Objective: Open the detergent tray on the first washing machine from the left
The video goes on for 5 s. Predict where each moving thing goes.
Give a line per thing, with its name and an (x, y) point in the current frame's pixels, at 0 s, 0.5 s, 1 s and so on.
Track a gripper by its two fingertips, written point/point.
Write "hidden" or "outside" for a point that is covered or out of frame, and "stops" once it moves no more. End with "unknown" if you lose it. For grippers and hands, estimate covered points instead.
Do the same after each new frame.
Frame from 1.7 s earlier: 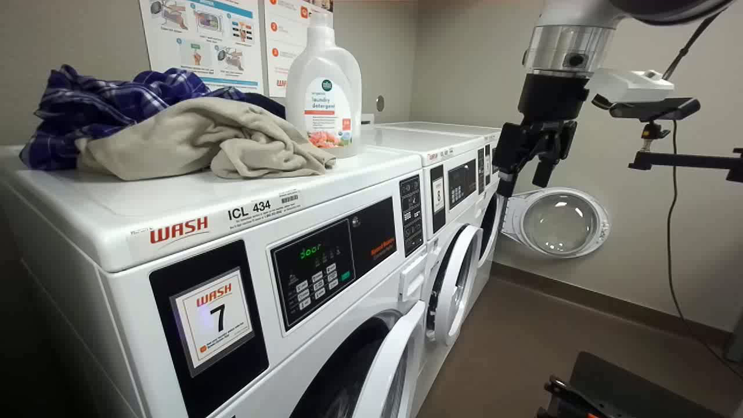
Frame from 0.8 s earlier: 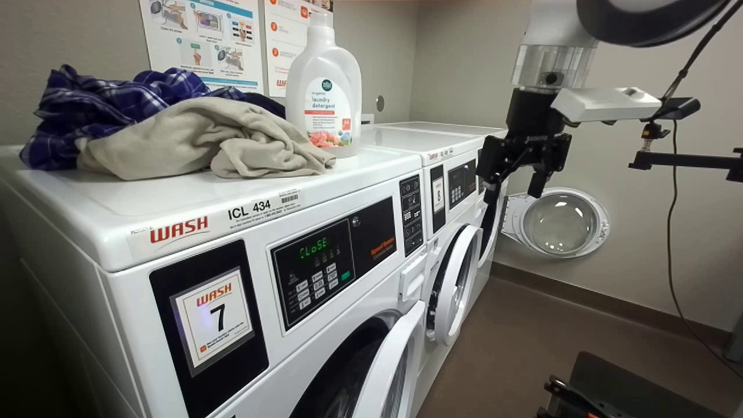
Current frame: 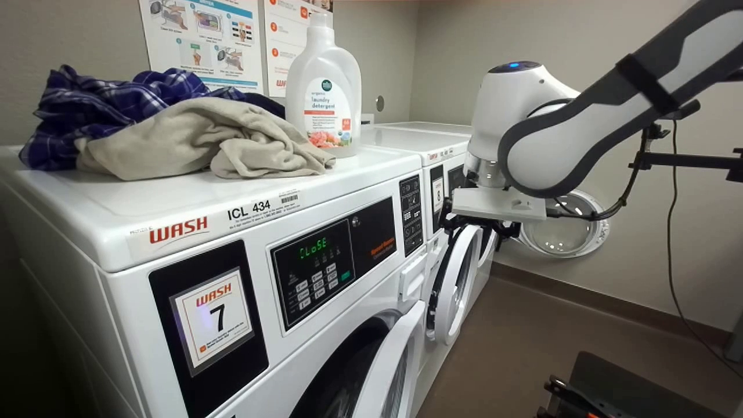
gripper: (493, 247)/(451, 241) (483, 263)/(445, 253) (466, 268)/(434, 256) (454, 276)/(423, 263) (454, 275)/(425, 260) (452, 265)/(424, 248) (454, 271)/(424, 254) (456, 275)/(426, 258) (452, 276)/(422, 259) (449, 281)/(419, 263) (442, 283)/(413, 265)

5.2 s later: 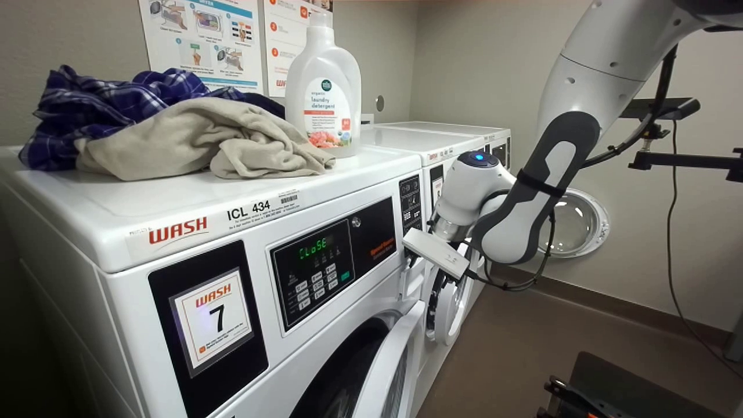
gripper: (442, 283)/(413, 265) (443, 283)/(414, 265) (446, 283)/(417, 265) (460, 298)/(431, 279) (458, 286)/(429, 267) (472, 275)/(442, 256) (479, 262)/(451, 242) (474, 260)/(446, 239) (461, 260)/(432, 241) (451, 272)/(422, 256) (443, 282)/(414, 263)

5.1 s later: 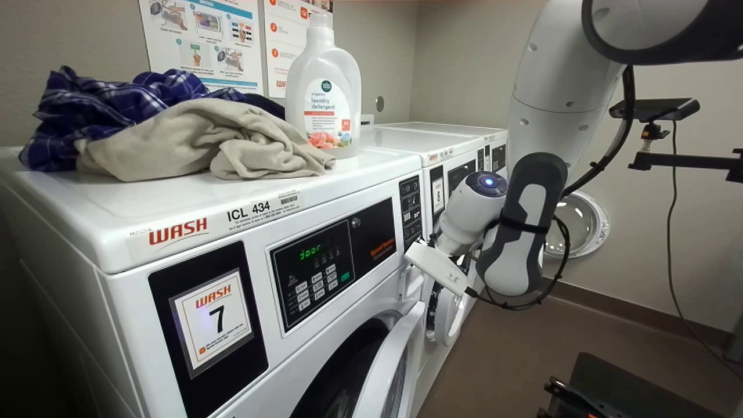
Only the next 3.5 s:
white detergent tray: (412, 276) (412, 276) (419, 279) (427, 282) stops
gripper: (442, 282)/(414, 263) (440, 283)/(413, 263) (448, 290)/(420, 269) (460, 295)/(431, 275) (472, 296)/(441, 278) (483, 289)/(451, 273) (483, 275)/(450, 261) (480, 256)/(446, 242)

